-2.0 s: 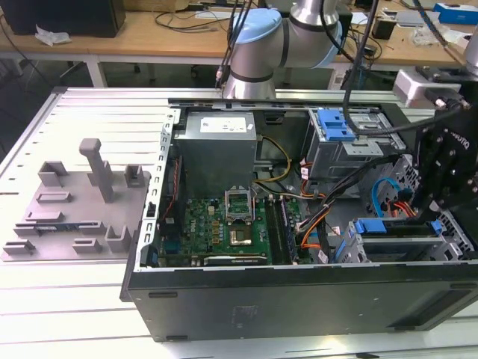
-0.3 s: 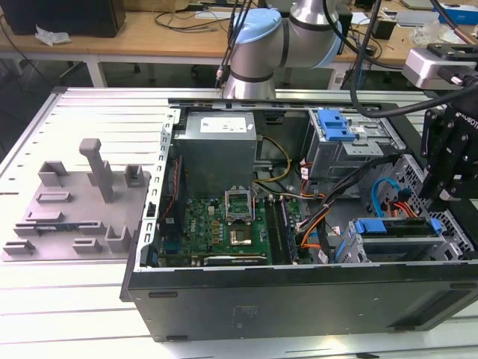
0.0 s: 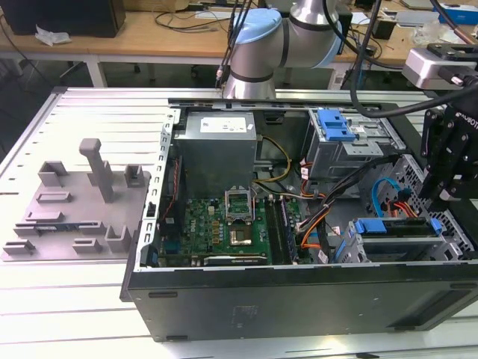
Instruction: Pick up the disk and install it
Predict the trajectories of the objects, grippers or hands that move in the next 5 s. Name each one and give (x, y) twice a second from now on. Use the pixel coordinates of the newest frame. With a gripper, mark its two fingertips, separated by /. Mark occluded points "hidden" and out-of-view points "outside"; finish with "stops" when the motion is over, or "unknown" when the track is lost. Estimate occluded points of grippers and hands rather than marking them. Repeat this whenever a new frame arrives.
gripper: (429, 195)/(437, 207) (429, 195)/(437, 207) (426, 190)/(434, 201) (417, 181)/(425, 191) (410, 186)/(417, 196) (409, 187)/(416, 197) (409, 187)/(416, 197) (407, 186)/(414, 197) (404, 186)/(411, 196) stops

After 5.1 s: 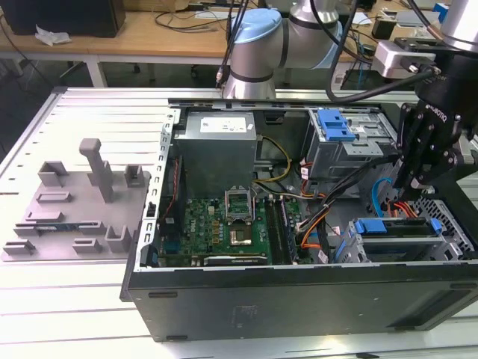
gripper: (403, 186)/(410, 197) (403, 187)/(409, 197) (403, 188)/(410, 198) (403, 190)/(409, 199) (404, 192)/(407, 198) (405, 194)/(407, 198) (404, 193)/(406, 197) (402, 194)/(403, 198) (405, 203)/(406, 206) (408, 206)/(409, 209) (408, 206)/(409, 210)

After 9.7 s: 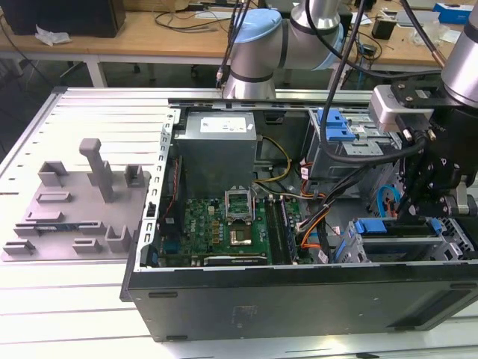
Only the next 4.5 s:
gripper: (407, 213)/(408, 217) (406, 213)/(408, 217) (405, 214)/(407, 218) (405, 214)/(407, 218) (404, 215)/(406, 219) (404, 216)/(405, 220) (404, 209)/(409, 218) (410, 191)/(414, 199) (412, 185)/(412, 186) (411, 185)/(411, 185)

